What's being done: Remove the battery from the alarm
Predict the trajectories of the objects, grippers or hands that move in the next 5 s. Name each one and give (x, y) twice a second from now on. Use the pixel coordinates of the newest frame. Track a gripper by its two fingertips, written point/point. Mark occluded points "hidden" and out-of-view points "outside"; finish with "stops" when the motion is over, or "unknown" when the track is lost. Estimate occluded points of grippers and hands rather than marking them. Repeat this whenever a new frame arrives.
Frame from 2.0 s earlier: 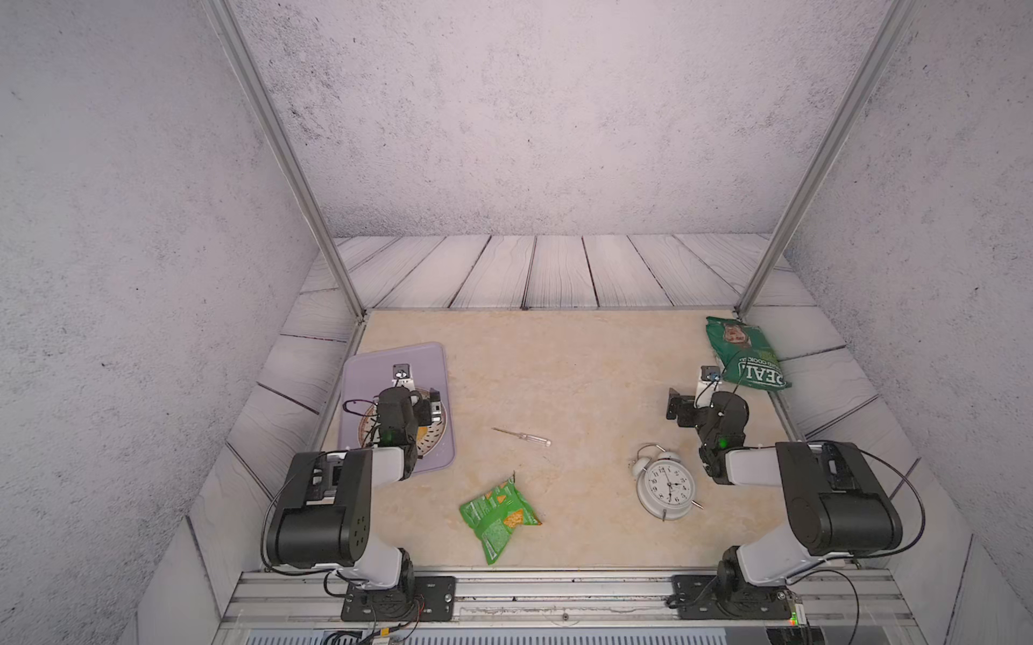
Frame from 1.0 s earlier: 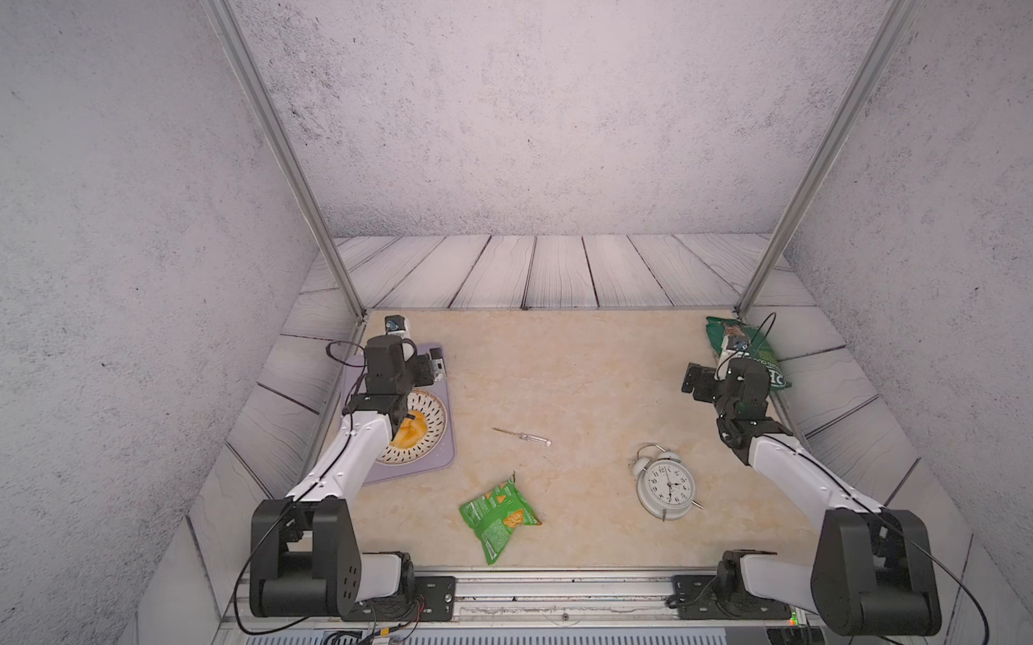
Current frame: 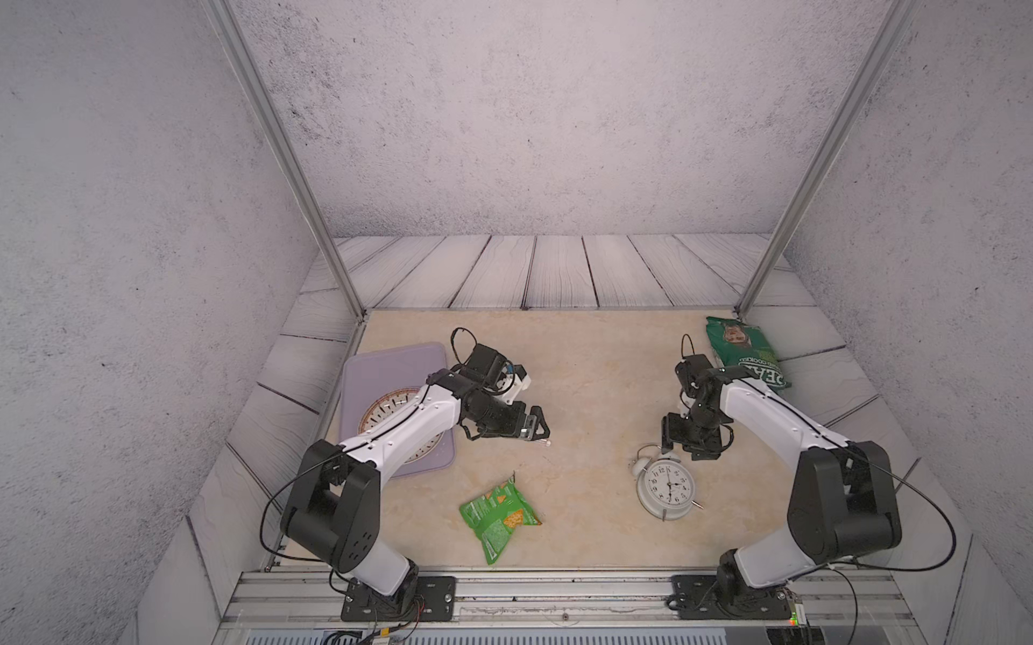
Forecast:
white twin-bell alarm clock: (663, 484) (648, 458) (618, 428) (602, 414) (607, 418) (609, 419) (609, 419) (608, 416) (590, 405) (585, 402) (587, 397)
robot's left gripper: (514, 433)/(548, 435) (514, 432)/(547, 434) (532, 418)/(554, 415) (554, 389)/(565, 384) (580, 393)/(582, 392) (572, 380)/(572, 380) (577, 402)/(587, 395) (592, 398)/(593, 398) (573, 375)/(574, 375) (564, 384)/(564, 383) (556, 376)/(556, 375)
robot's right gripper: (663, 452)/(692, 458) (651, 454)/(675, 458) (588, 390)/(610, 386) (603, 399)/(629, 392) (612, 414)/(639, 407) (611, 430)/(637, 415) (614, 414)/(643, 398) (615, 420)/(644, 402) (593, 438)/(619, 404) (570, 424)/(592, 392) (572, 408)/(585, 391)

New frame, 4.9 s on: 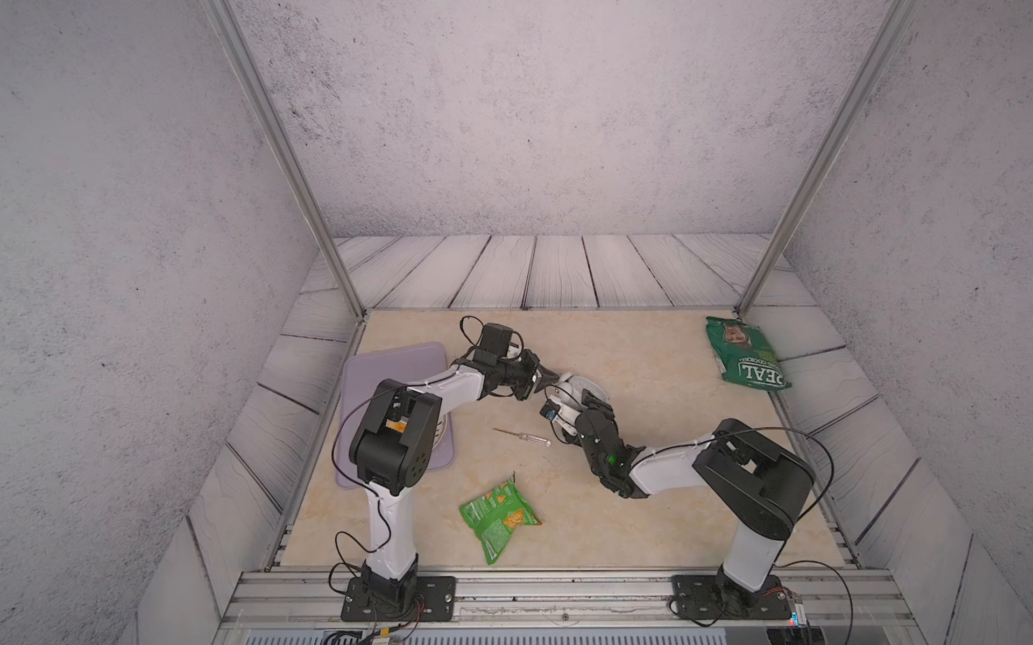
white twin-bell alarm clock: (583, 398) (602, 390) (602, 400) (587, 404) (592, 402) (592, 402) (587, 403) (576, 410) stops
small black battery cover: hidden hidden (612, 411) (598, 412) (607, 406) (607, 406) (603, 403) (592, 404) stops
robot's left gripper: (557, 378)/(557, 376) (524, 364)/(539, 348) (500, 398)/(532, 392) (504, 409)/(537, 408) (517, 401)/(548, 399) (557, 376)/(574, 375) (573, 392)/(585, 391) (549, 417)/(564, 414) (535, 411)/(554, 406) (541, 411)/(559, 405) (543, 411)/(559, 405)
robot's right gripper: (573, 408)/(587, 390) (596, 400)/(613, 383) (602, 395)/(615, 395) (585, 390)/(598, 396) (591, 377)/(616, 383) (613, 407)/(630, 418) (603, 395)/(613, 403) (577, 396)/(589, 399) (604, 399)/(624, 397) (595, 403)/(609, 400) (593, 407)/(606, 404)

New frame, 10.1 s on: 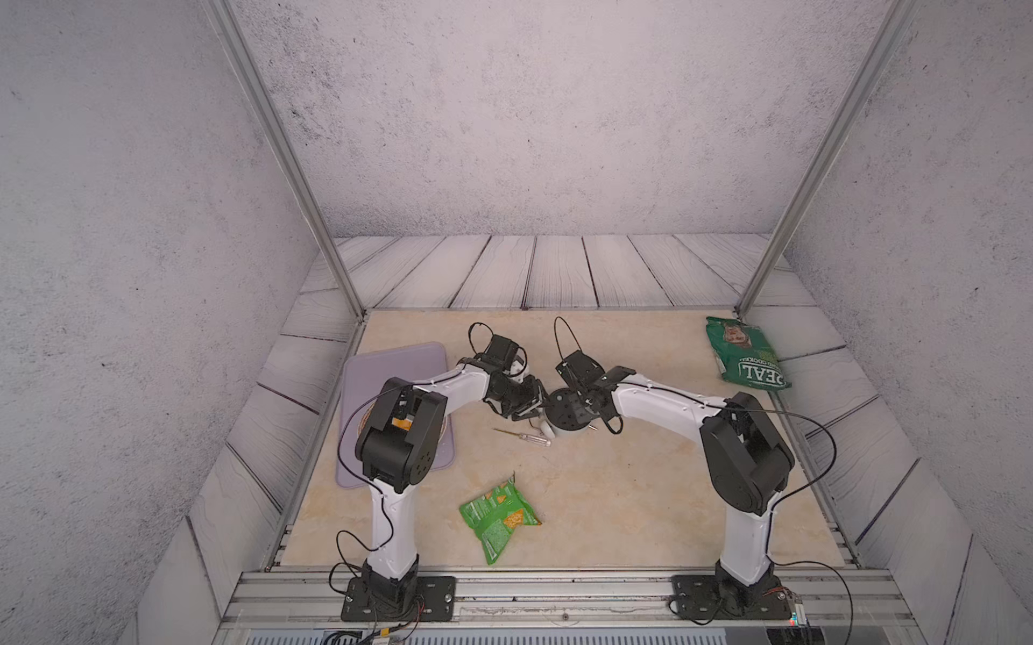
small black battery cover: (576, 403) (575, 402) (575, 402) (575, 404) (576, 407) (576, 410) (575, 410) (573, 408) (572, 407) (551, 403) (510, 407)
robot's left gripper: (538, 413)/(553, 405) (539, 414)/(554, 405) (538, 414)/(553, 406) (536, 415)/(551, 407) (533, 416)/(550, 408) (521, 399)/(546, 392) (555, 411)/(564, 413) (562, 414)/(569, 416) (565, 417)/(571, 418) (567, 412)/(567, 412) (492, 406)/(492, 406)
robot's right gripper: (589, 410)/(597, 407) (588, 408)/(597, 406) (588, 408)/(596, 407) (585, 412)/(593, 411) (596, 419)/(607, 418) (589, 412)/(603, 409) (601, 409)/(613, 411) stops

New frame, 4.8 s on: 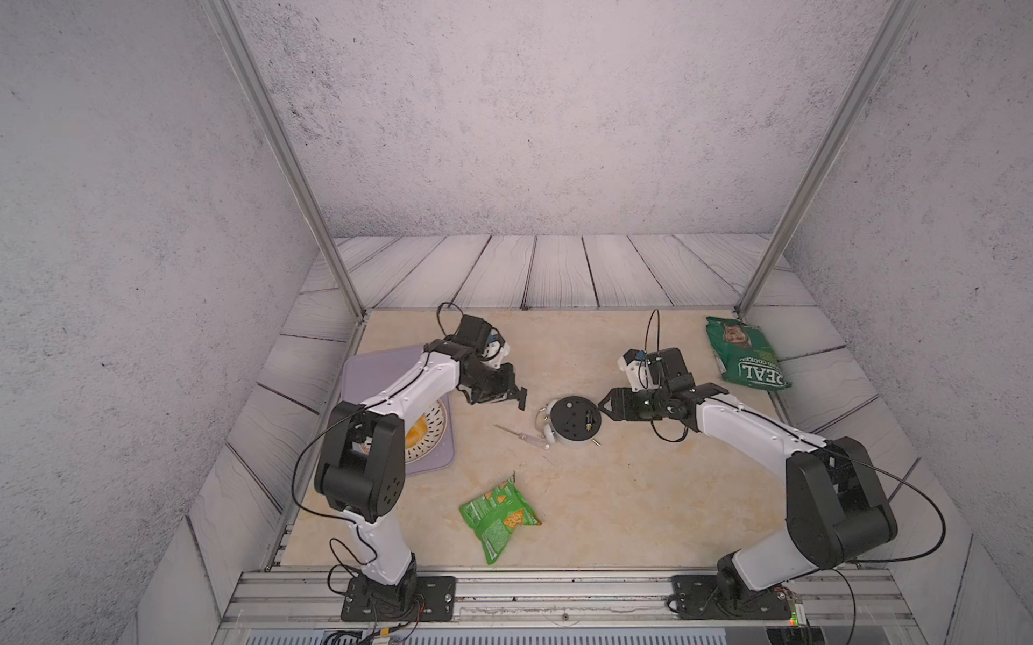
white twin-bell alarm clock: (571, 419) (571, 419) (571, 419) (571, 414) (567, 409) (562, 404) stops
small clear-handled screwdriver: (523, 437) (523, 439) (521, 439) (521, 439) (521, 439) (521, 439) (521, 438) (522, 439) (525, 441) (530, 445) (548, 453)
small black battery cover: (521, 398) (492, 419) stops
robot's left gripper: (519, 396)/(519, 396) (481, 420)/(490, 417) (477, 413)/(503, 411) (491, 419)/(518, 417) (495, 418)/(520, 415) (472, 416)/(499, 407) (460, 418)/(494, 404) (458, 419)/(492, 404) (453, 417)/(486, 401) (455, 416)/(488, 399) (478, 408)/(504, 389)
robot's right gripper: (599, 407)/(617, 407) (596, 415)/(613, 413) (591, 423)/(606, 424) (594, 412)/(602, 413) (576, 391)/(585, 385) (543, 431)/(555, 416) (528, 445)/(538, 431) (532, 451)/(541, 437) (525, 445)/(533, 431) (531, 454)/(535, 448) (565, 468)/(569, 462)

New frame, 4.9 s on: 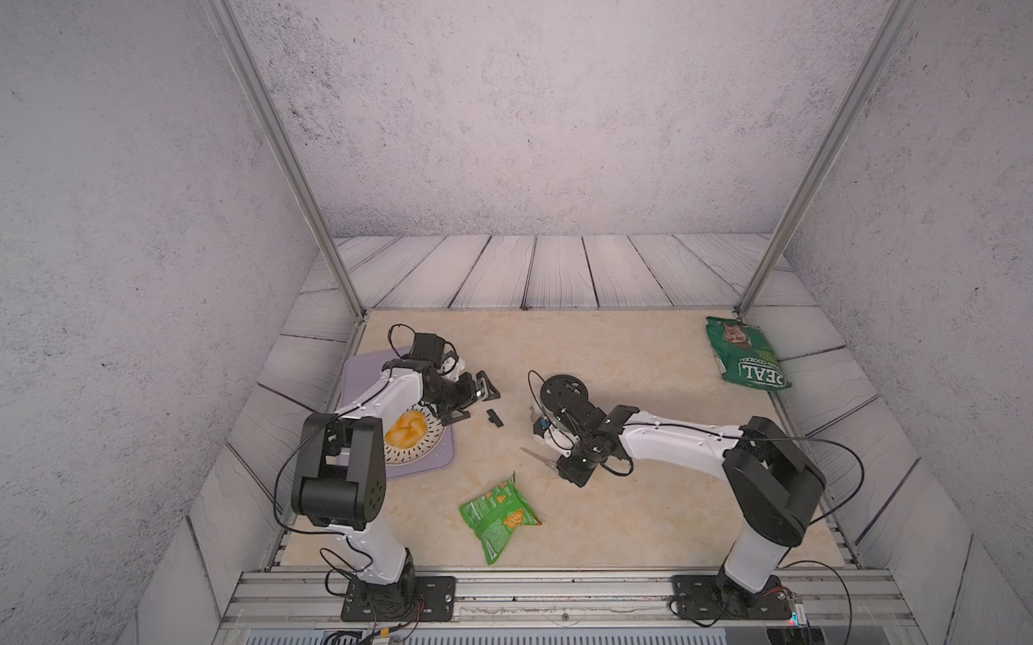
small clear-handled screwdriver: (547, 460) (554, 427) (560, 394) (566, 361) (561, 356) (556, 352) (554, 350) (564, 355) (603, 381) (618, 395) (609, 397)
robot's left gripper: (470, 415)/(499, 396) (515, 364)/(532, 353) (555, 331)/(562, 324) (562, 321)/(562, 321) (535, 334)/(535, 334) (530, 330)/(530, 329) (534, 330)/(534, 329) (536, 334)/(536, 333) (524, 358)/(542, 349) (542, 371)/(554, 373) (546, 385)/(550, 386)
robot's right gripper: (562, 475)/(566, 469) (578, 407)/(581, 406) (576, 378)/(576, 378) (571, 365)/(571, 366) (565, 350)/(570, 357) (556, 354)/(565, 364) (552, 344)/(555, 351) (554, 342)/(556, 345) (610, 381)/(612, 384) (624, 397)/(628, 400) (631, 404)/(635, 408)

